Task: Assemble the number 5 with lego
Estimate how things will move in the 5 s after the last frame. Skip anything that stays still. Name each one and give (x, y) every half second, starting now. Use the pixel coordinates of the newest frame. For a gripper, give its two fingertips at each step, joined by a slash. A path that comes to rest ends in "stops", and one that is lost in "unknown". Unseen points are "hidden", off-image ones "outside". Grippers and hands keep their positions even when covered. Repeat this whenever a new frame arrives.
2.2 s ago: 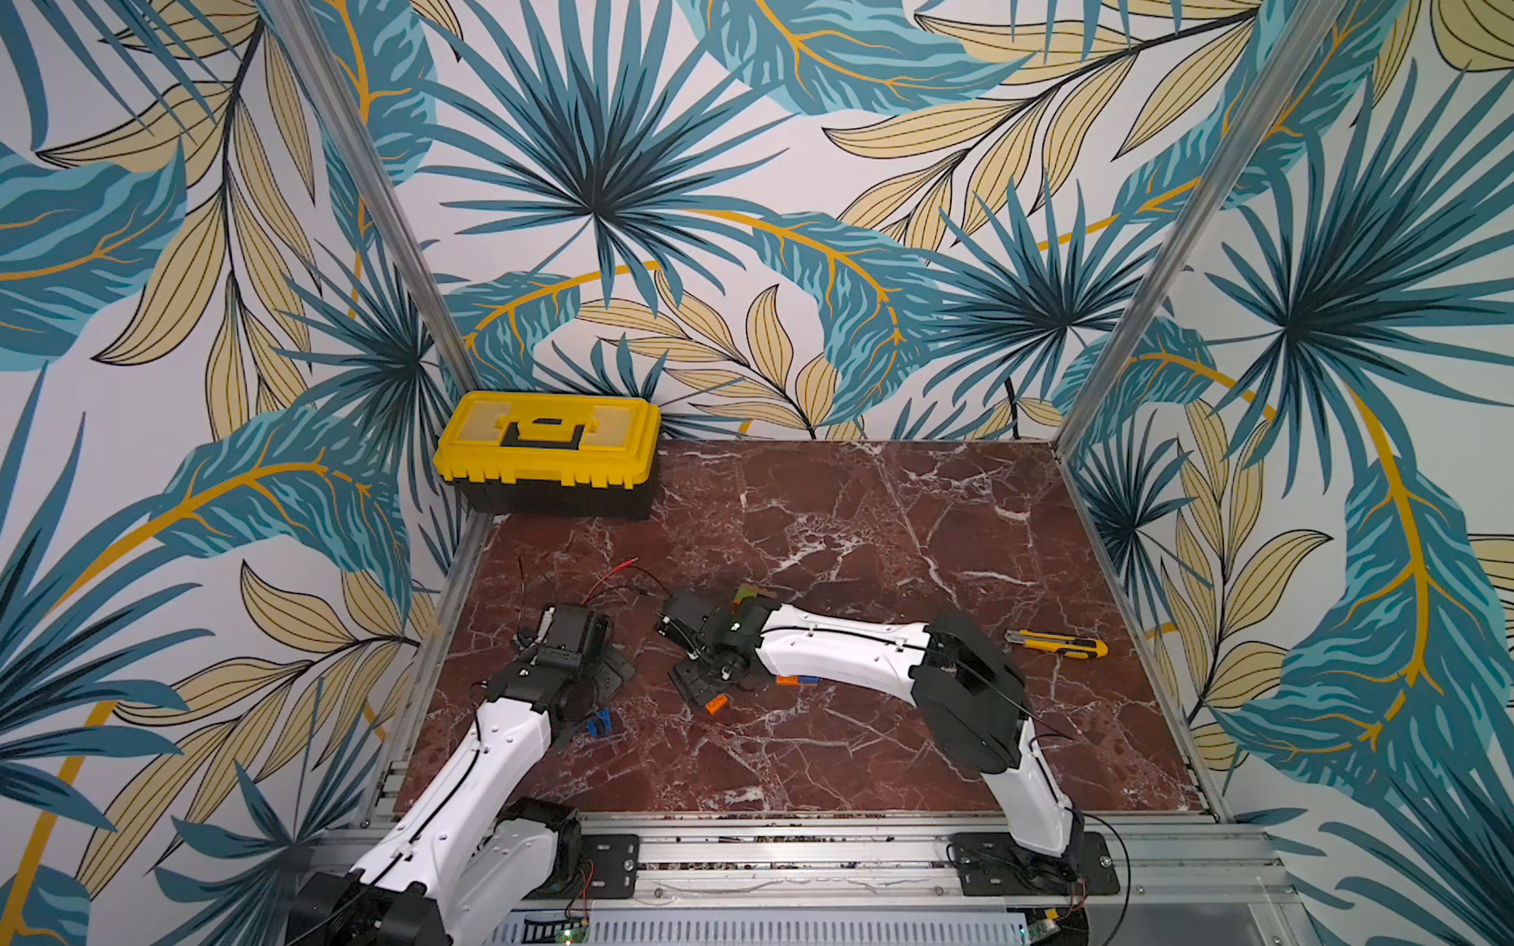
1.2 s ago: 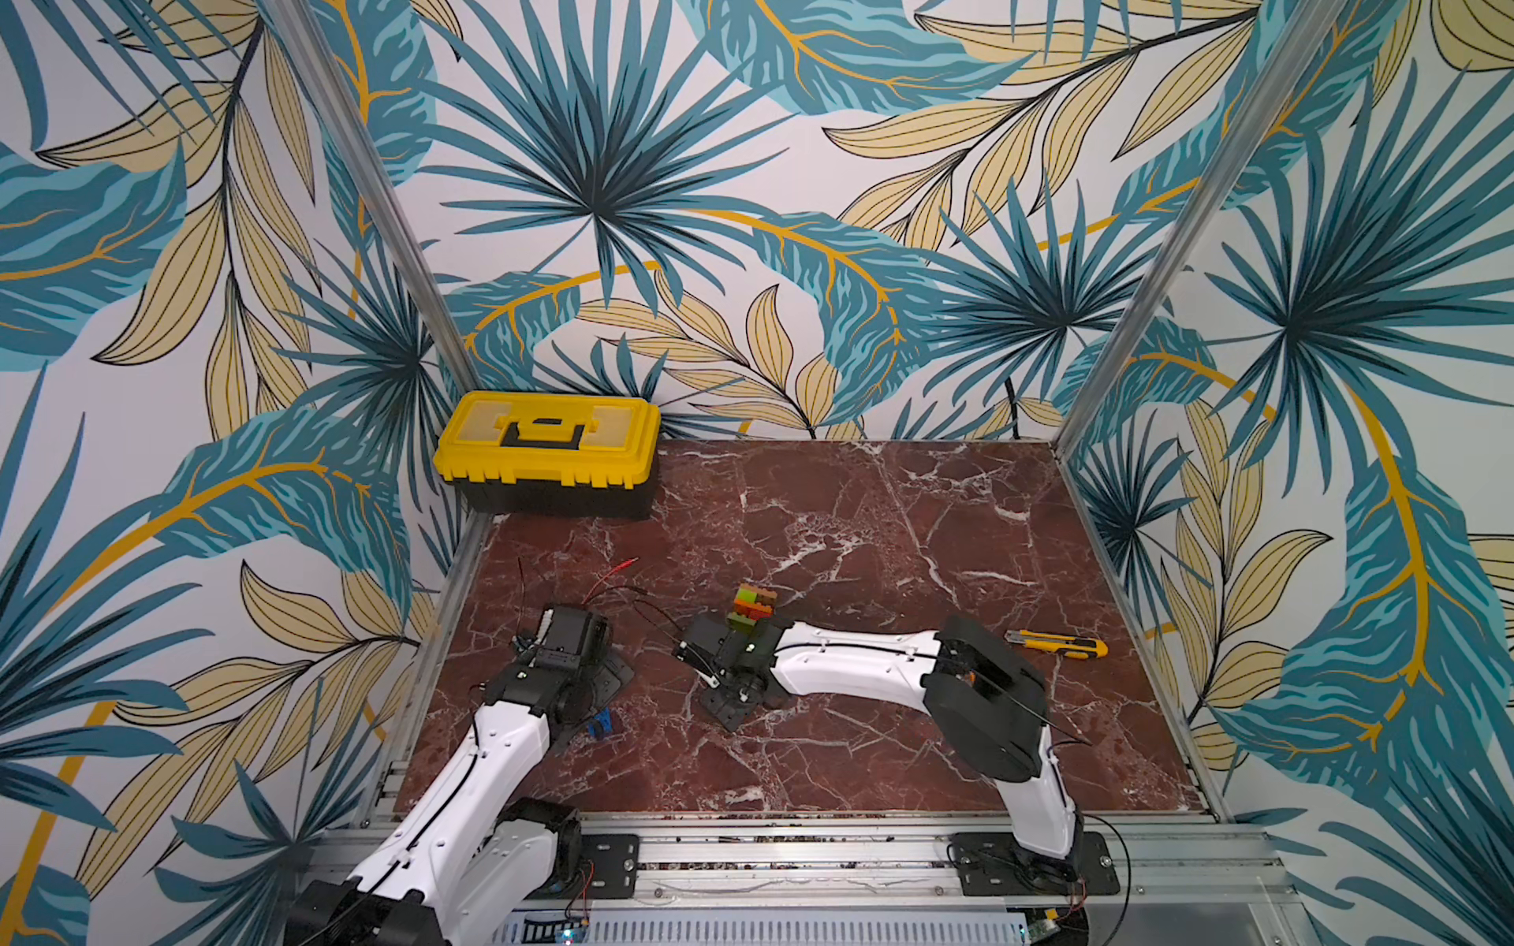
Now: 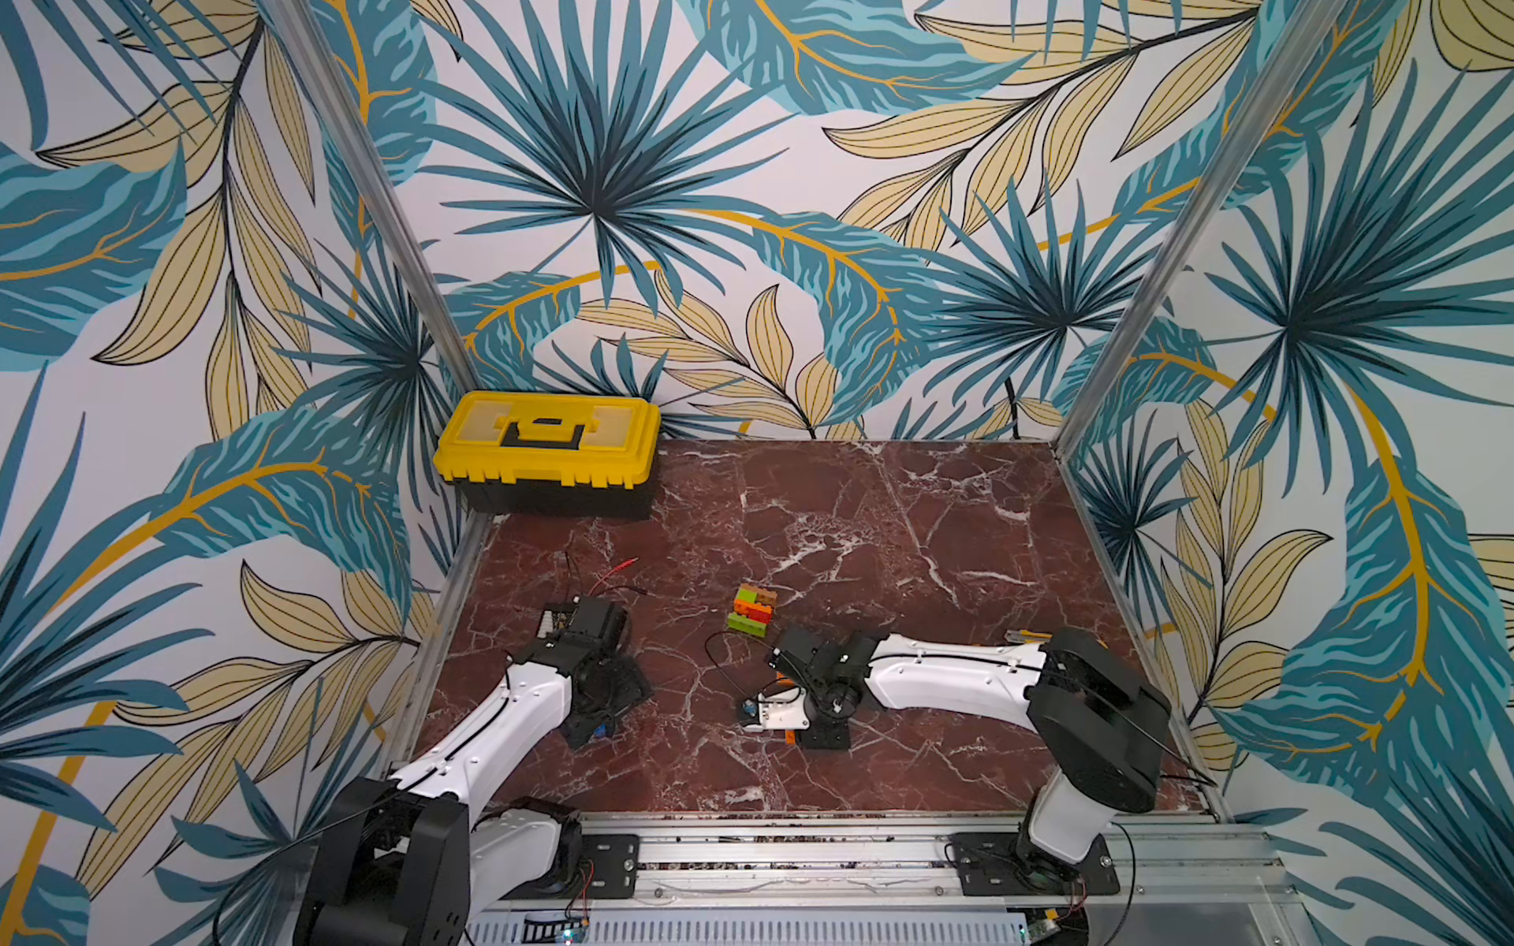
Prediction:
left gripper: (582, 736)/(632, 705) (586, 733)/(628, 709) (589, 731)/(623, 714) (591, 727)/(620, 714) (604, 714)/(632, 704) (669, 695)/(698, 690) (733, 703)/(761, 699) (755, 719)/(784, 719) (776, 727)/(805, 727) stops
right gripper: (807, 745)/(809, 719) (809, 741)/(811, 717) (803, 714)/(807, 688) (800, 693)/(790, 663) (816, 676)/(804, 643) (829, 676)/(823, 647) (839, 688)/(842, 657) (845, 694)/(850, 663) stops

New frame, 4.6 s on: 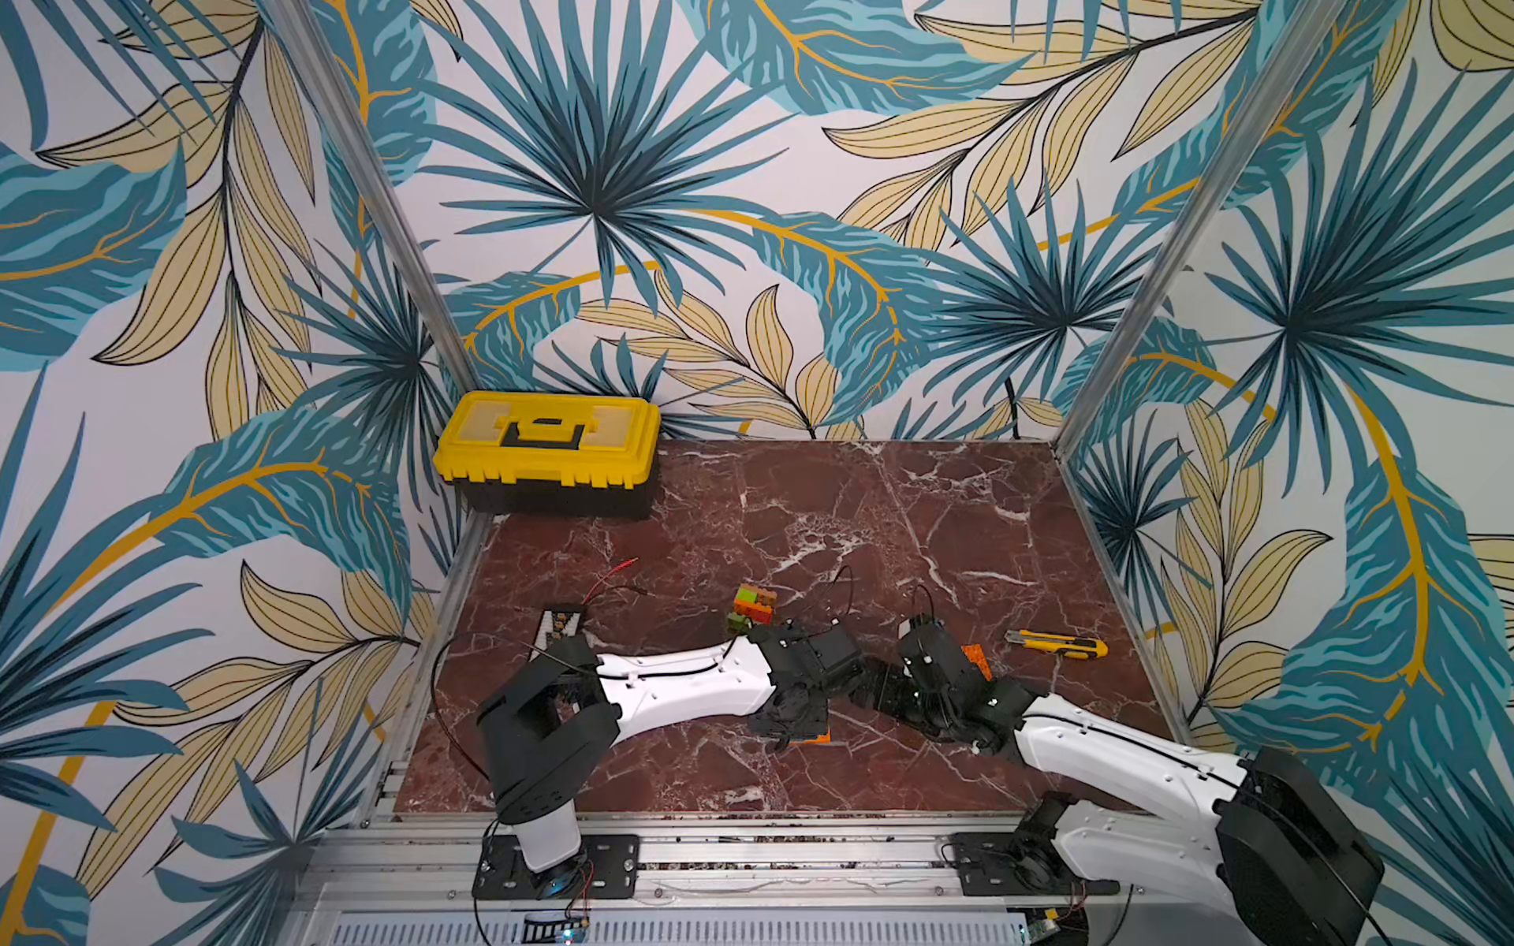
right gripper: (854, 698)/(861, 667) (849, 700)/(859, 669) (849, 701)/(859, 670) (849, 702)/(859, 671) (849, 702)/(859, 672) (856, 702)/(866, 672) (859, 702)/(868, 672) (862, 702)/(871, 672) (873, 701)/(882, 671) stops

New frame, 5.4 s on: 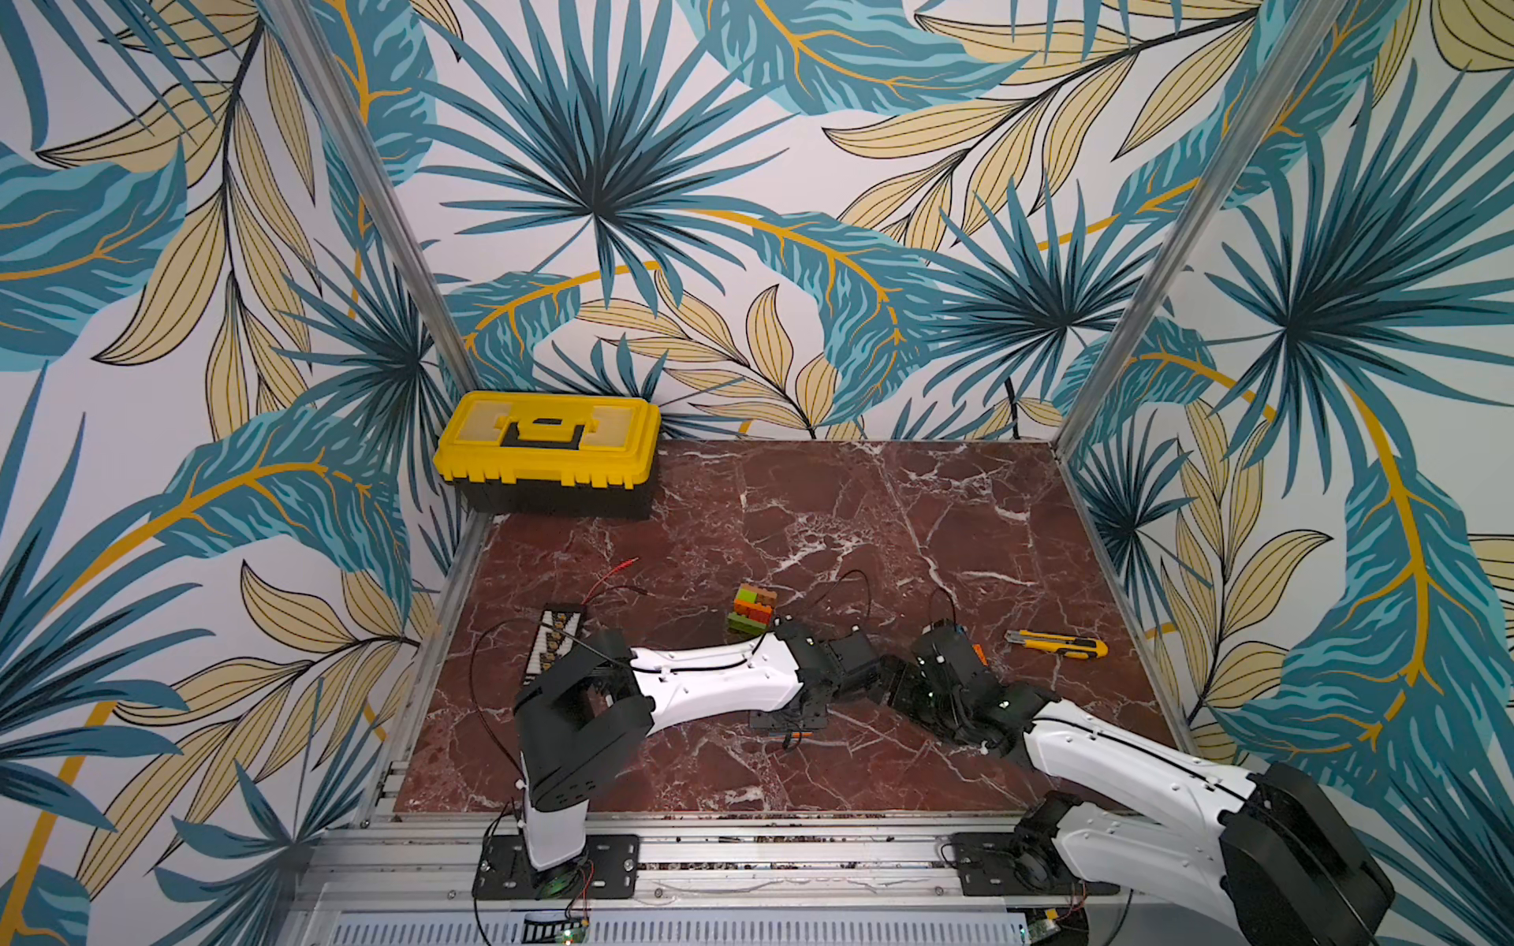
left gripper: (771, 726)/(800, 726) (766, 731)/(795, 731) (766, 731)/(794, 731) (765, 731)/(793, 731) (760, 719)/(789, 719) (749, 704)/(788, 704) (743, 682)/(778, 692) (726, 654)/(760, 668) (717, 645)/(750, 656) stops
right gripper: (875, 693)/(885, 662) (871, 691)/(882, 660) (871, 691)/(882, 660) (871, 691)/(882, 660) (876, 687)/(888, 656) (898, 678)/(912, 647) (934, 660)/(952, 633) (937, 645)/(960, 619) (941, 649)/(956, 626) stops

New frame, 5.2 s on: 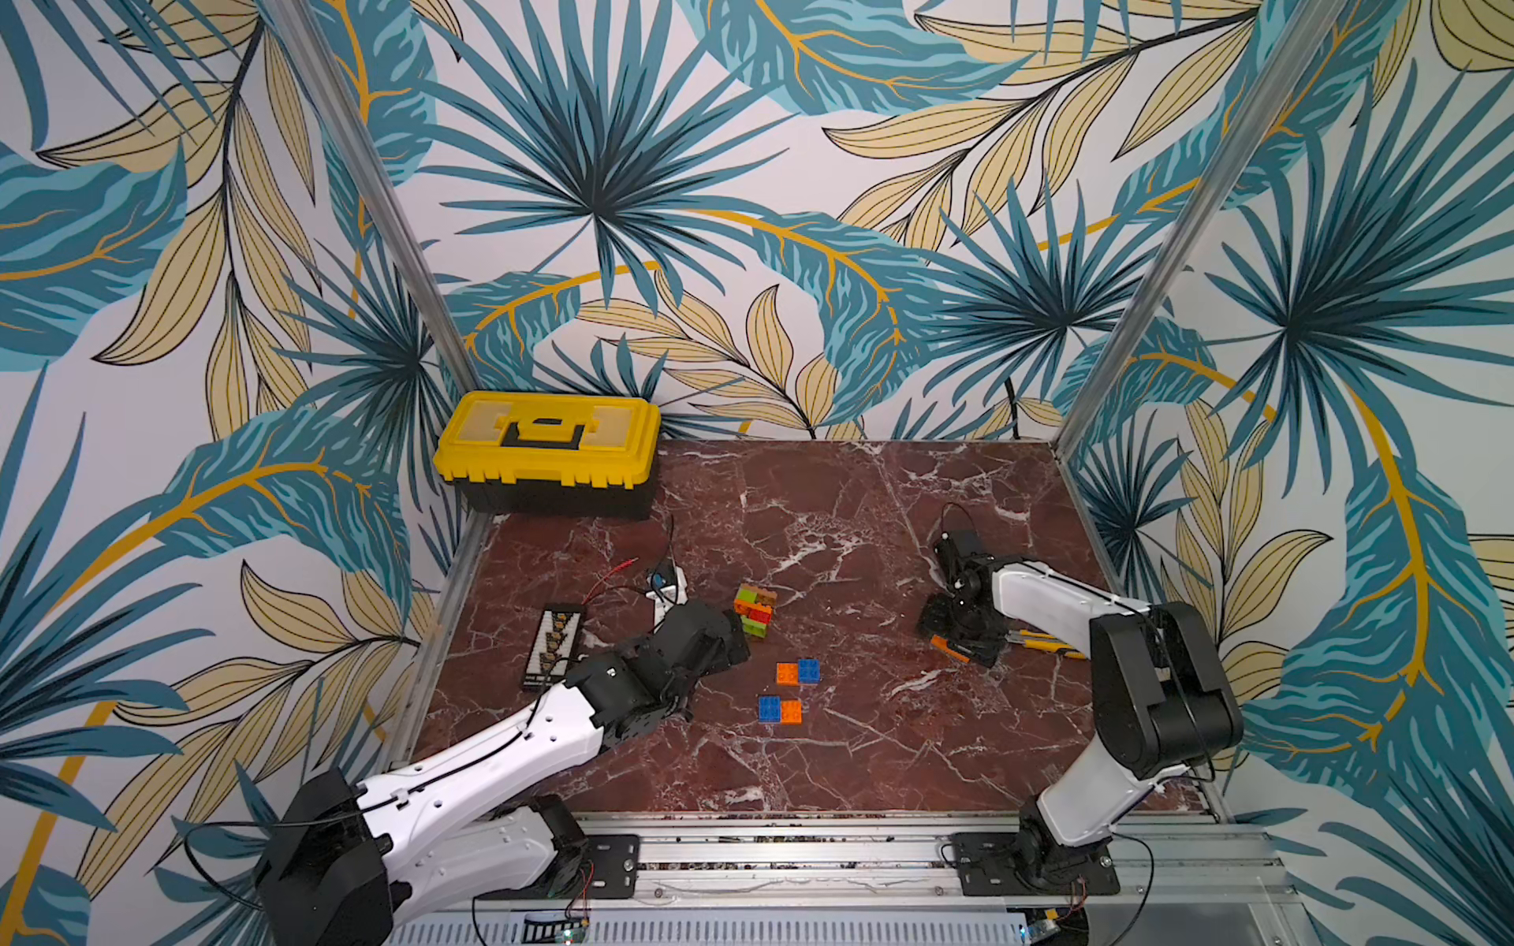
long orange lego brick: (949, 646) (946, 643) (940, 642) (934, 642) (930, 641) (928, 640) (926, 639) (913, 645) (871, 662) (821, 688) (789, 705)
left gripper: (714, 646)/(748, 657) (717, 643)/(750, 655) (718, 645)/(752, 657) (720, 647)/(753, 658) (722, 649)/(755, 660) (722, 650)/(755, 662) (722, 651)/(755, 663) (721, 654)/(754, 666) (711, 658)/(744, 670) (689, 665)/(722, 677) (675, 671)/(708, 683)
right gripper: (942, 653)/(953, 631) (942, 650)/(951, 631) (936, 650)/(944, 630) (931, 649)/(937, 628) (927, 648)/(932, 627) (925, 647)/(930, 626) (924, 647)/(928, 625) (912, 652)/(916, 631) (871, 669)/(873, 648) (821, 694)/(823, 674) (789, 709)/(792, 691)

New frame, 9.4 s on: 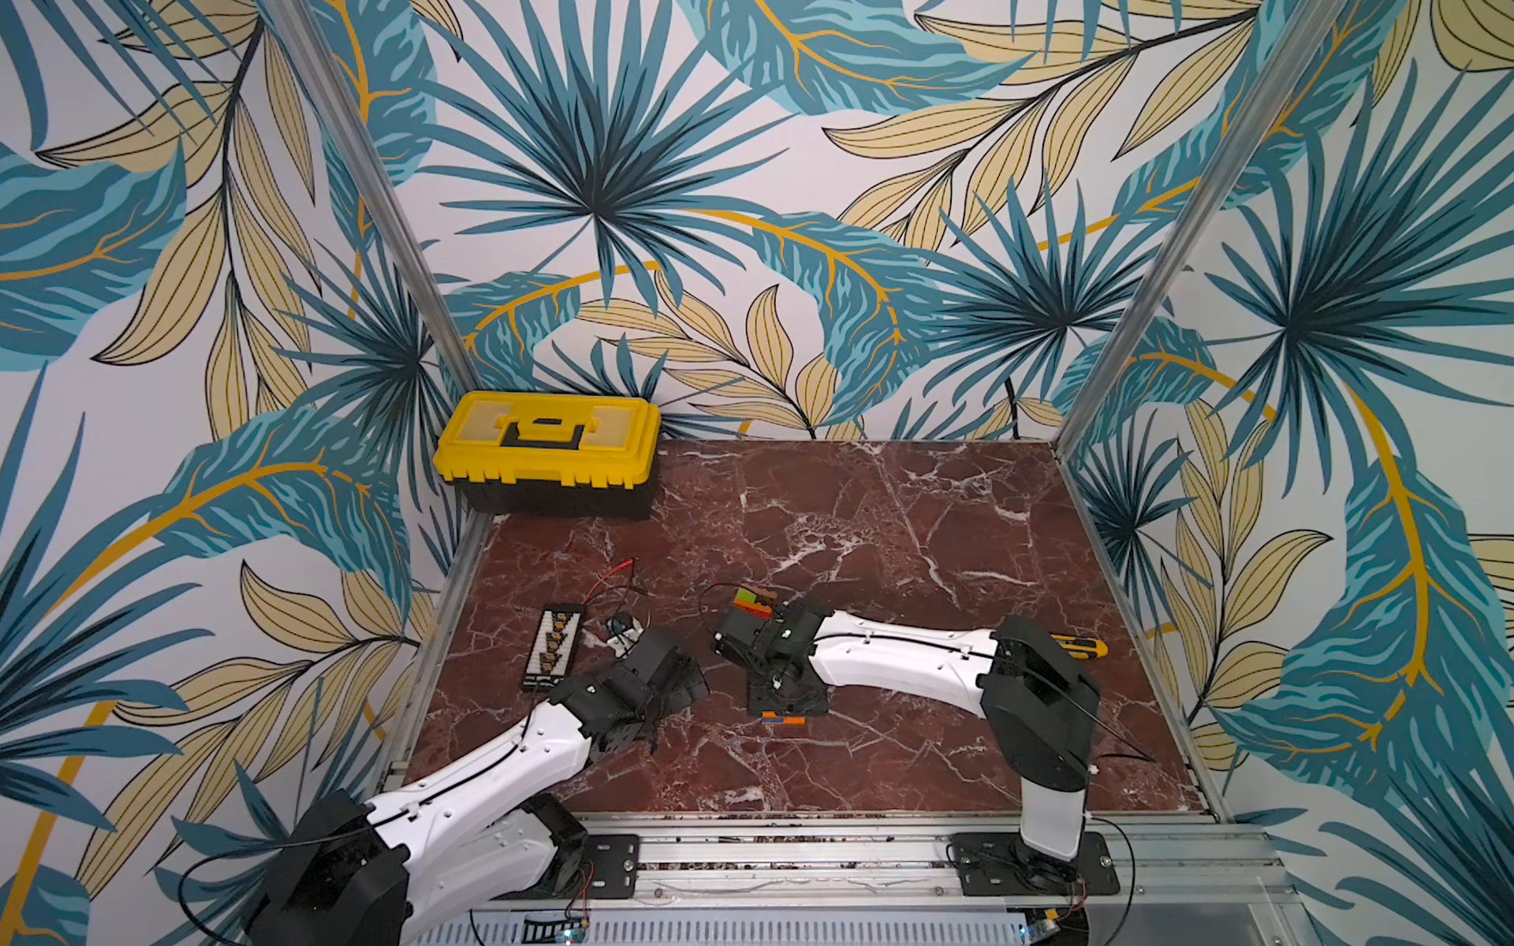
left gripper: (672, 679)/(705, 691) (674, 681)/(707, 693) (674, 681)/(707, 693) (678, 681)/(711, 693) (681, 681)/(714, 693) (684, 681)/(717, 693) (686, 679)/(719, 691) (686, 679)/(719, 691) (686, 679)/(719, 691) (693, 676)/(726, 688) (708, 663)/(740, 676)
right gripper: (783, 717)/(785, 698) (783, 717)/(785, 698) (783, 717)/(785, 698) (788, 720)/(791, 701) (797, 721)/(800, 702) (795, 719)/(797, 700) (795, 719)/(797, 700) (795, 719)/(797, 700) (795, 719)/(797, 700) (811, 698)/(814, 679) (804, 680)/(806, 661)

